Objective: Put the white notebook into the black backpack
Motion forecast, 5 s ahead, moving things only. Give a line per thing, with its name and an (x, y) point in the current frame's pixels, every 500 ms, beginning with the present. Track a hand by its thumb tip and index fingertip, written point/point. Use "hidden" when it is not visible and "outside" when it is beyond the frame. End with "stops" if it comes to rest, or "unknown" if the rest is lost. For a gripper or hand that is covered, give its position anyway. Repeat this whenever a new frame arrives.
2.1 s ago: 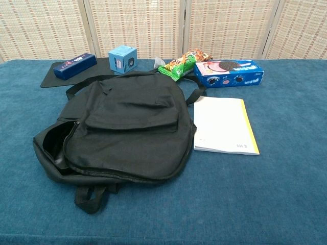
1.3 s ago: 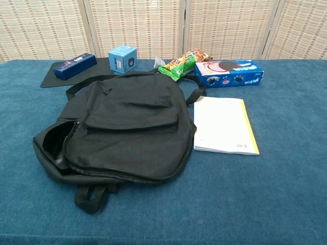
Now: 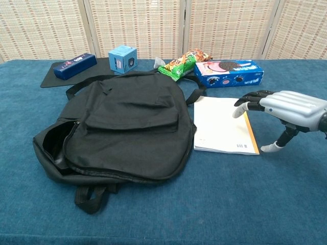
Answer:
white notebook with yellow spine: (224, 125) (222, 124) (217, 121) (209, 115) (203, 109) (205, 110) (205, 108) (206, 103) (217, 95) (238, 70) (260, 32)
right robot hand: (262, 149)/(235, 116) (257, 152)/(230, 120) (246, 148)/(220, 116) (233, 139)/(211, 110) (221, 128)/(203, 104) (214, 132)/(199, 109) (218, 129)/(216, 117) (222, 116)/(225, 110) (238, 99)/(244, 92) (265, 62)/(274, 54) (296, 17)/(307, 11)

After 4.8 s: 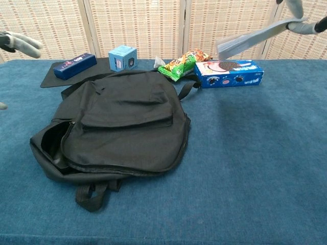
white notebook with yellow spine: (255, 39) (270, 18) (277, 18) (279, 18) (279, 14) (260, 5) (195, 2) (143, 41) (114, 93) (110, 112) (113, 117)
black backpack: (114, 126) (114, 126) (114, 126) (114, 126) (114, 126) (113, 122) (111, 110) (111, 106) (110, 105) stops
left robot hand: (6, 107)/(39, 56) (60, 140)/(102, 99) (73, 163)/(118, 122) (89, 157)/(120, 123) (99, 131)/(107, 115) (99, 95)/(101, 82) (94, 63)/(96, 52) (92, 54)/(94, 43) (92, 52)/(93, 40) (88, 52)/(88, 41) (86, 53)/(87, 41)
right robot hand: (288, 26)/(299, 17) (313, 0)/(322, 0) outside outside outside outside outside (192, 40)/(206, 27) (163, 79)/(173, 68) (140, 106)/(149, 97) (132, 119)/(139, 112)

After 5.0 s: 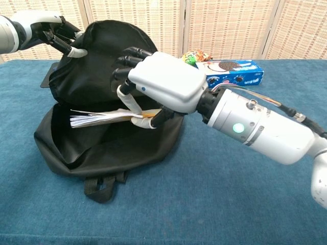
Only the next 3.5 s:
white notebook with yellow spine: (113, 117) (111, 127) (112, 128) (118, 125) (124, 124) (126, 125) hidden hidden
black backpack: (109, 104) (108, 103) (107, 102) (107, 102) (108, 104) (112, 113) (114, 121) (114, 121)
left robot hand: (86, 53)/(87, 41) (83, 53)/(83, 40) (81, 51)/(81, 39) (80, 51)/(79, 39) (76, 52)/(78, 40) (59, 56)/(66, 43) (39, 61)/(50, 47) outside
right robot hand: (132, 119)/(139, 112) (128, 133)/(135, 126) (131, 134)/(137, 126) (143, 133)/(128, 114) (169, 132)/(129, 91) (229, 114)/(188, 61) (280, 97)/(246, 45) outside

